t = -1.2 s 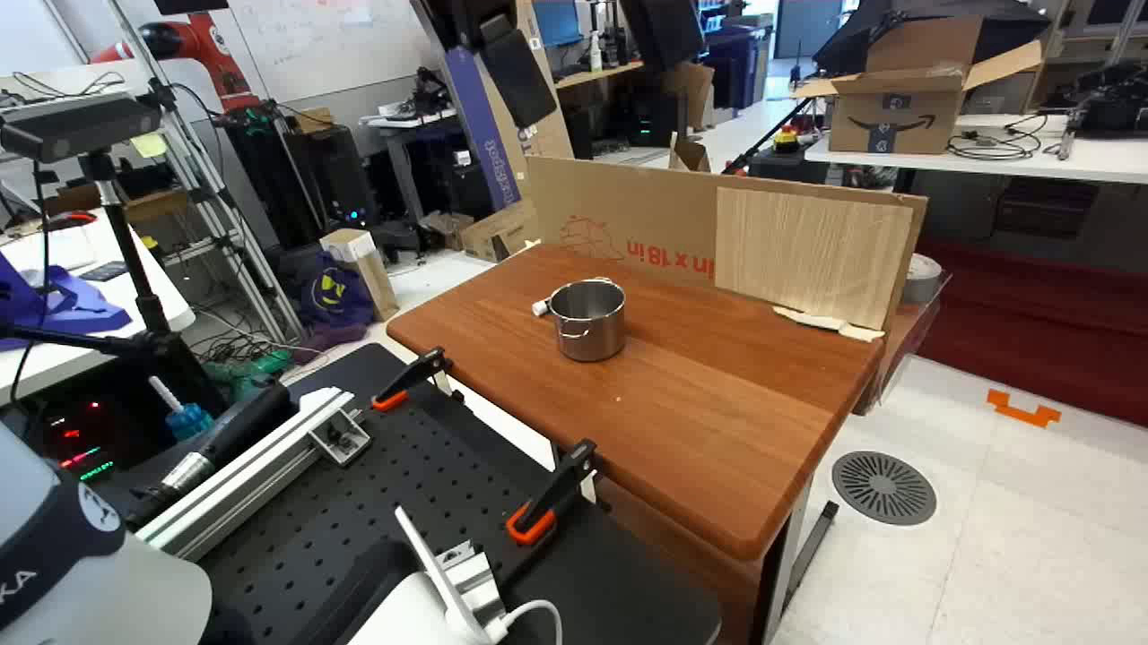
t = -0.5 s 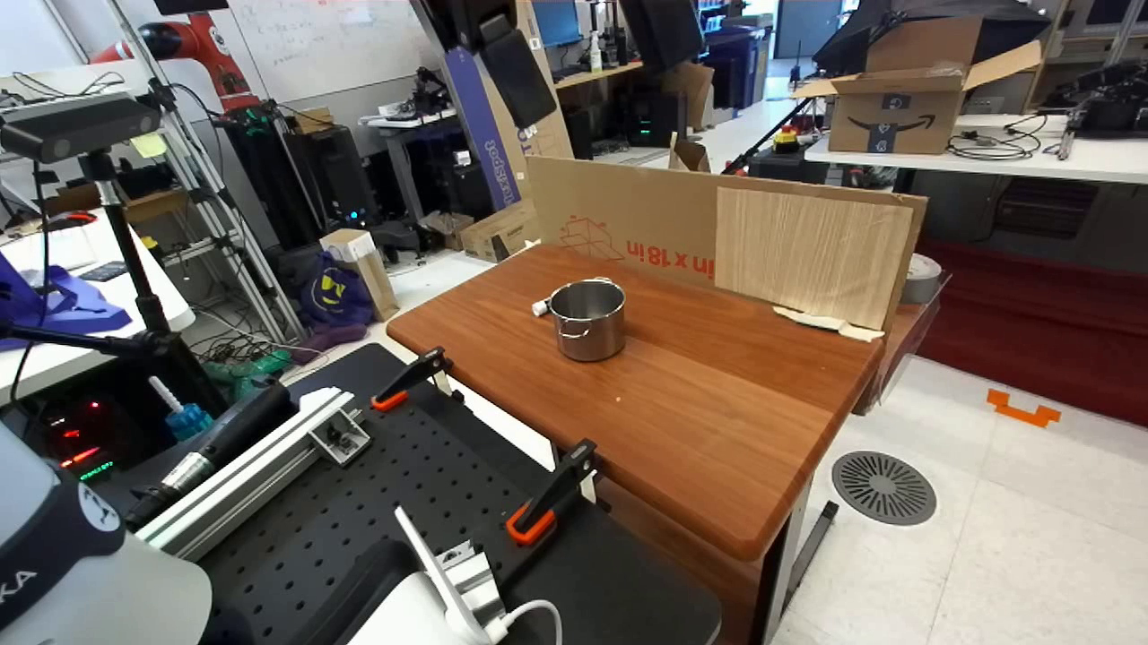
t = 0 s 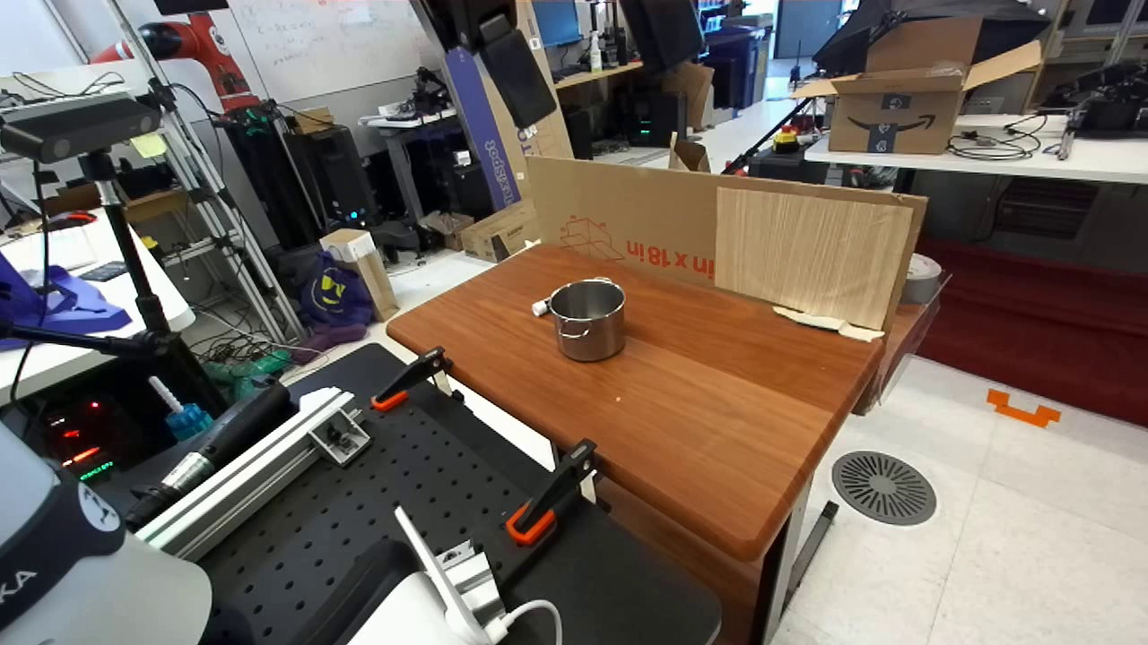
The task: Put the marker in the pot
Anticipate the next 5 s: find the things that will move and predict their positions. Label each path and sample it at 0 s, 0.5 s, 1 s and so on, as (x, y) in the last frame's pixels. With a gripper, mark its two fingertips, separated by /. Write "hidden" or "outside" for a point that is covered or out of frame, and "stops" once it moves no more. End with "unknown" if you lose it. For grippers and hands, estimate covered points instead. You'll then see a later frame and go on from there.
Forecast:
gripper: (678, 62)/(546, 119) (677, 62)/(546, 119) (644, 55)/(540, 101) (621, 82)/(547, 99) (621, 118)/(560, 123) (609, 173)/(560, 168) (587, 197)/(545, 188) (581, 224)/(542, 213) (587, 252)/(549, 240) (589, 272)/(553, 261) (595, 284)/(560, 273)

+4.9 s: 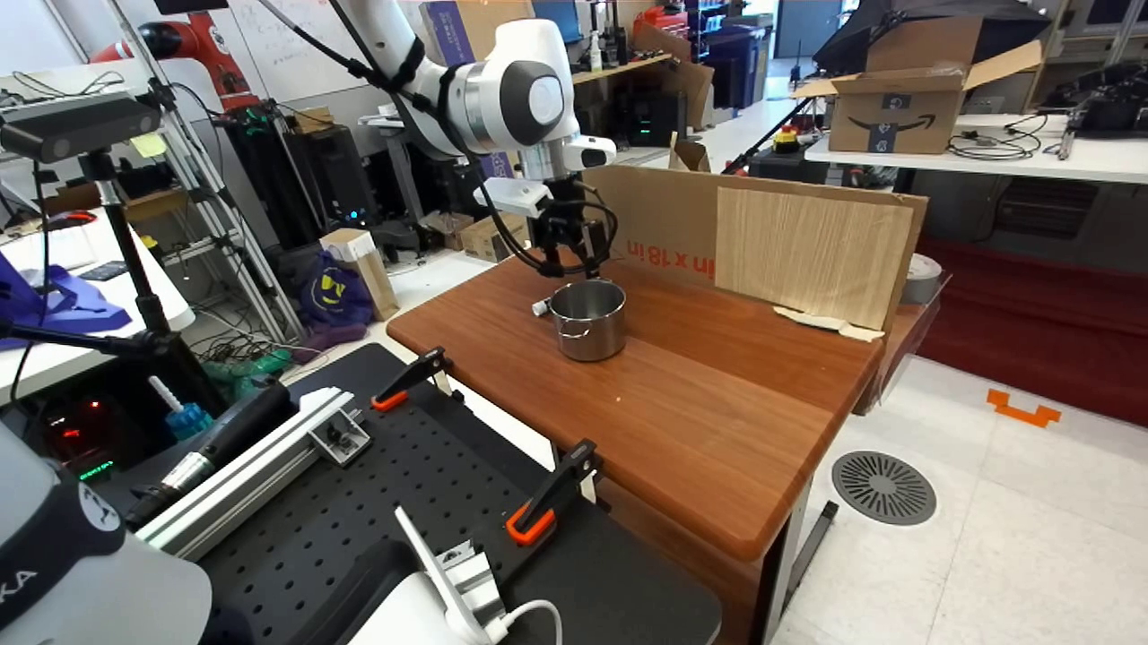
black and white marker: (565, 296) (565, 293) (565, 291) (577, 273) (590, 254) (596, 248) (593, 260) (590, 271) (590, 281) (591, 290) (594, 296)
gripper: (594, 284)/(558, 272) (591, 288)/(572, 282) (589, 285)/(581, 282) (604, 258)/(596, 256) (617, 232)/(609, 230) (636, 224)/(628, 222) (624, 236)/(618, 234) (627, 248)/(621, 245) (627, 257)/(621, 254) (629, 269)/(623, 266) (632, 278)/(620, 271)

